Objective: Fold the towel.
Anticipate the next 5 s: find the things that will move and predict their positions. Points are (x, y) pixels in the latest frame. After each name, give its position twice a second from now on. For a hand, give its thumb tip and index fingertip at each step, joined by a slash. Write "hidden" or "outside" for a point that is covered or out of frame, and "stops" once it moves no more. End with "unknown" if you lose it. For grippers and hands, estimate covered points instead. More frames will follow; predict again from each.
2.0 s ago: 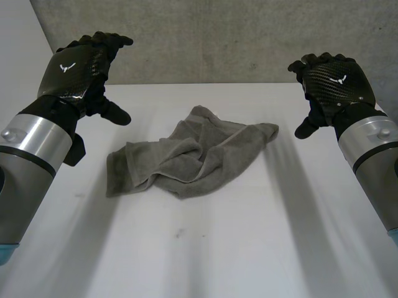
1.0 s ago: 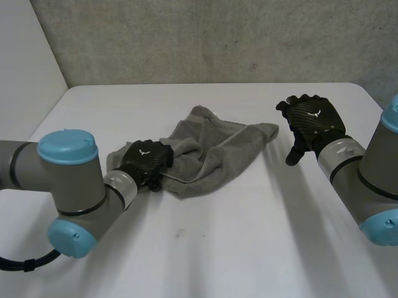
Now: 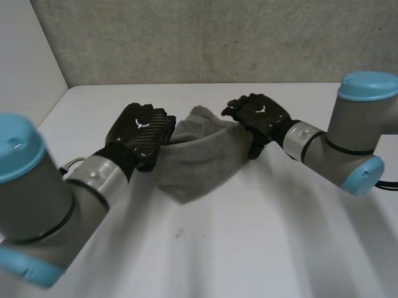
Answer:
gray towel: (193, 156) (194, 161) (210, 183) (215, 186) (215, 186) (215, 187) (209, 165) (208, 82) (210, 134) (211, 160) (210, 164)
left robot hand: (155, 160)/(169, 138) (150, 173)/(163, 154) (154, 194)/(166, 180) (153, 201)/(165, 186) (154, 192)/(165, 178) (149, 189)/(160, 175) (145, 164)/(154, 149) (127, 54)/(137, 36) (131, 153)/(146, 130) (134, 196)/(148, 174) (111, 212)/(127, 192)
right robot hand: (252, 156)/(224, 113) (257, 147)/(238, 122) (275, 225)/(248, 194) (300, 215)/(277, 185) (277, 232)/(261, 197) (267, 240)/(252, 206) (281, 174)/(271, 158) (317, 42)/(306, 27) (292, 149)/(276, 129) (285, 199)/(270, 181) (288, 200)/(274, 183)

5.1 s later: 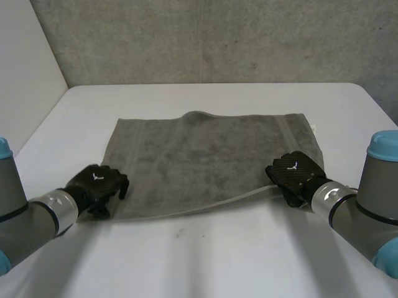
left robot hand: (105, 215)/(123, 196) (111, 222)/(126, 200) (113, 223)/(129, 198) (115, 225)/(132, 197) (115, 220)/(130, 194) (110, 204)/(122, 187) (97, 191)/(107, 176) (93, 189)/(104, 175) (94, 191)/(104, 176) (94, 193)/(105, 178) (95, 195)/(106, 180)
right robot hand: (289, 199)/(274, 182) (288, 198)/(274, 181) (288, 198)/(274, 180) (288, 198)/(274, 180) (289, 201)/(275, 179) (292, 208)/(276, 178) (315, 212)/(303, 177) (322, 211)/(311, 181) (323, 209)/(314, 188) (323, 209)/(313, 193) (314, 221)/(303, 193)

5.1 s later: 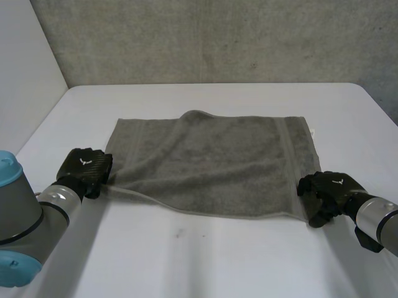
gray towel: (215, 165) (214, 164) (214, 163) (219, 175) (218, 192) (221, 185) (221, 186) (221, 186) (226, 182) (233, 173) (232, 166)
left robot hand: (96, 195)/(106, 180) (96, 196)/(107, 181) (97, 202)/(108, 187) (101, 217)/(117, 199) (118, 178)/(135, 153) (118, 196)/(134, 167) (112, 230)/(126, 208) (116, 230)/(132, 201) (125, 215)/(139, 188) (127, 164)/(139, 137) (126, 154)/(140, 112)
right robot hand: (313, 223)/(300, 193) (314, 216)/(305, 191) (327, 203)/(317, 190) (354, 195)/(342, 182) (350, 176)/(338, 163) (341, 180)/(330, 165) (342, 188)/(329, 171) (344, 188)/(331, 171) (344, 177)/(331, 160) (342, 157)/(330, 132) (337, 151)/(324, 111)

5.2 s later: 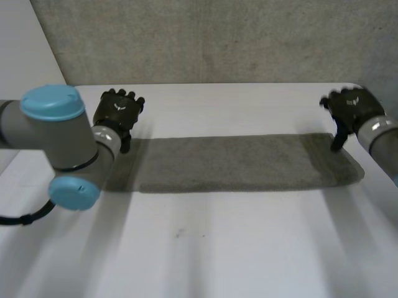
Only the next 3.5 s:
gray towel: (231, 163) (228, 165) (224, 167) (221, 169) (214, 171) (207, 174) stops
left robot hand: (125, 150)/(141, 101) (124, 159)/(140, 107) (123, 167)/(139, 113) (123, 175)/(137, 119) (127, 174)/(143, 117) (132, 174)/(148, 115) (151, 159)/(164, 99) (178, 176)/(188, 123)
right robot hand: (335, 148)/(322, 102) (286, 151)/(275, 117) (237, 154)/(228, 131) (188, 156)/(181, 146) (199, 156)/(187, 142) (209, 155)/(194, 138) (225, 158)/(208, 121) (232, 175)/(217, 130)

